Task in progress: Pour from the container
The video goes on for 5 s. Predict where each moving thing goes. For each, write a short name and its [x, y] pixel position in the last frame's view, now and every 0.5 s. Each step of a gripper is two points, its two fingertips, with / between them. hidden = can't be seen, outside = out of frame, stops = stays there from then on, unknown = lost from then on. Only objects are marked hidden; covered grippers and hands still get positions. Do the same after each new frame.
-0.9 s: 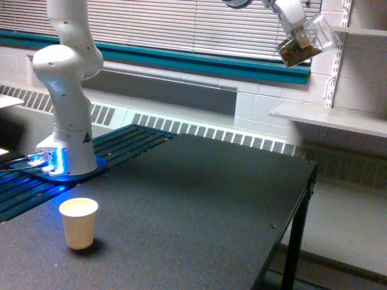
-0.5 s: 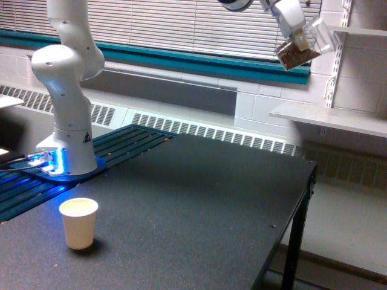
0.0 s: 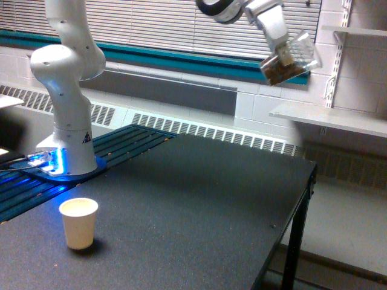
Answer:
clear plastic jar: [291, 59] [250, 77] [185, 101] [132, 121] [95, 132] [76, 139] [64, 146] [51, 153] [47, 159] [45, 162] [44, 163]
gripper: [287, 67]/[287, 67] [247, 85]/[247, 85] [185, 107]/[186, 107] [129, 128]/[131, 128] [93, 137]/[95, 137] [66, 143]/[68, 143] [49, 148]/[52, 148] [47, 156]/[50, 156] [44, 162]/[46, 162] [42, 164]/[45, 164] [41, 164]/[43, 165]

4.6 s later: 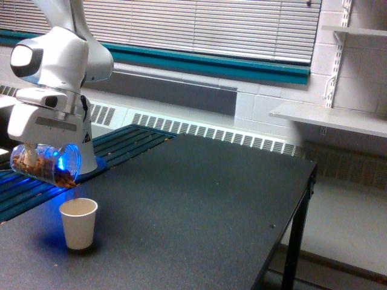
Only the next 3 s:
clear plastic jar: [45, 163] [44, 163] [43, 163] [40, 160] [37, 155] [34, 152] [31, 146]
gripper: [43, 164]/[45, 164] [40, 164]/[42, 165] [40, 164]/[42, 164] [37, 161]/[40, 161] [33, 157]/[35, 158] [31, 153]/[33, 154] [26, 146]/[28, 147]

